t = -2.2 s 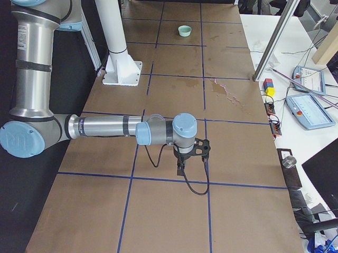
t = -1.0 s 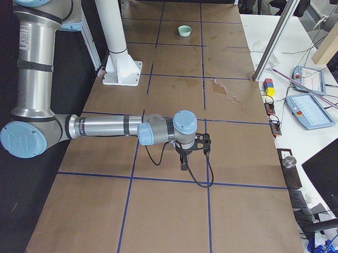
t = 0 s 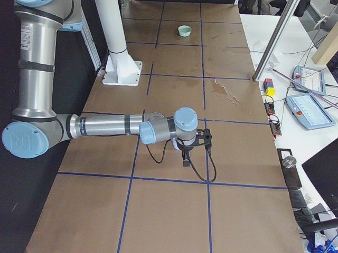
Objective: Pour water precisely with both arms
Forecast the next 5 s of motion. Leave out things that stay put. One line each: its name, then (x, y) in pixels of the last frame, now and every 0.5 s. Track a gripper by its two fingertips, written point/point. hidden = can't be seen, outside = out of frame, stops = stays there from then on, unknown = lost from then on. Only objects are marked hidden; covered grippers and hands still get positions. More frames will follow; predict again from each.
pale green bowl: (185, 31) (185, 31) (185, 31) (185, 31) (185, 31) (185, 31) (185, 38) (186, 45) (186, 53) (182, 63) (180, 72)
robot's left gripper: outside/(182, 3) (185, 10)/(186, 14) (188, 21)/(188, 25) (186, 25)/(186, 29) (185, 27)/(185, 30) (184, 28)/(184, 31) (184, 30)/(184, 31) (187, 34)/(187, 35) (186, 50)/(186, 50) (180, 64)/(180, 64) (180, 69)/(180, 69)

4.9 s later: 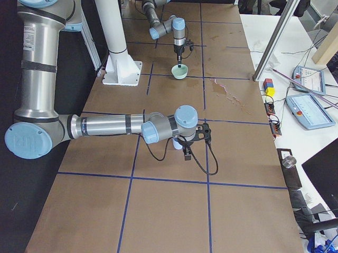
robot's left gripper: (180, 69)/(180, 69) (180, 69)/(180, 69) (179, 69)/(179, 70) (179, 68)/(179, 71) (178, 59)/(178, 65) (178, 56)/(178, 61) stops
robot's right gripper: (185, 140)/(187, 157) (185, 139)/(187, 156) (185, 139)/(187, 156) (185, 139)/(187, 155) (184, 130)/(186, 146) (179, 126)/(181, 141) (170, 129)/(174, 143) (167, 132)/(170, 146) (166, 138)/(169, 152) (168, 136)/(172, 149) (170, 136)/(173, 149)

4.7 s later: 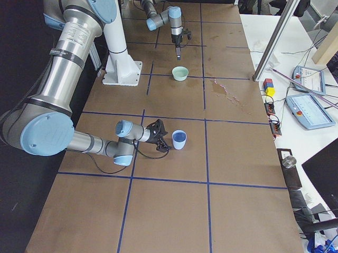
robot's right gripper: (168, 135)/(172, 148) (170, 136)/(173, 149) (172, 136)/(174, 149) (175, 134)/(176, 148) (175, 135)/(177, 148) (175, 137)/(176, 149) (175, 135)/(177, 148) (175, 135)/(177, 147) (176, 135)/(178, 147) (179, 134)/(181, 146) (180, 134)/(182, 147)

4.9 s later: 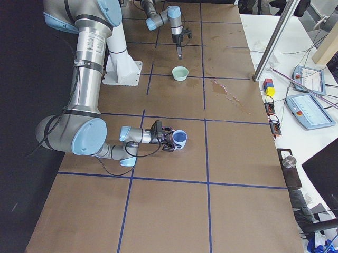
light blue cup: (179, 140) (179, 140) (179, 138) (180, 134) (181, 130) (182, 127) (182, 124) (180, 120) (178, 112) (178, 100) (178, 88)
robot's left gripper: (180, 56)/(180, 61) (180, 56)/(180, 61) (180, 56)/(180, 61) (180, 55)/(180, 60) (180, 53)/(180, 58) (179, 49)/(179, 54) (178, 44)/(178, 47) (177, 40)/(177, 43) stops
robot's right gripper: (180, 134)/(182, 147) (180, 134)/(182, 147) (181, 134)/(183, 147) (182, 135)/(184, 146) (183, 134)/(185, 144) (184, 121)/(187, 131) (185, 120)/(187, 129) (182, 119)/(185, 128) (178, 110)/(182, 119) (179, 96)/(182, 103) (180, 85)/(183, 90)

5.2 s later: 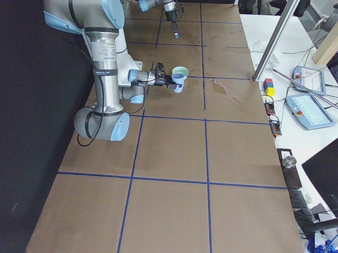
light blue cup: (178, 83) (179, 80) (180, 77) (180, 75) (181, 75) (181, 74) (181, 74) (181, 74) (181, 74) (181, 73) (181, 70)
robot's right gripper: (179, 81)/(182, 86) (179, 74)/(182, 78) (180, 76)/(184, 79) (181, 75)/(185, 77) (182, 74)/(185, 75) (181, 75)/(185, 75) (181, 76)/(185, 75) (181, 77)/(185, 74) (181, 77)/(186, 74) (181, 77)/(185, 73) (182, 72)/(185, 70)

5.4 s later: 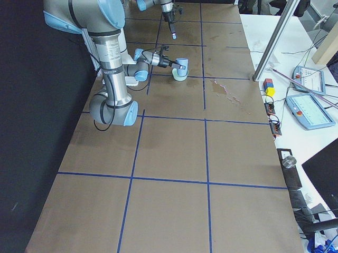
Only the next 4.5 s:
light blue cup: (182, 67) (181, 80) (180, 94) (180, 108) (180, 123) (186, 134) (189, 139) (189, 141) (191, 142) (192, 141)
robot's right gripper: (183, 67)/(186, 69) (183, 69)/(185, 76) (184, 84)/(185, 92) (181, 107)/(182, 117) (183, 121)/(183, 131) (189, 133)/(189, 144) (191, 138)/(191, 149) (192, 139)/(192, 150) (194, 137)/(194, 148) (196, 138)/(195, 149)

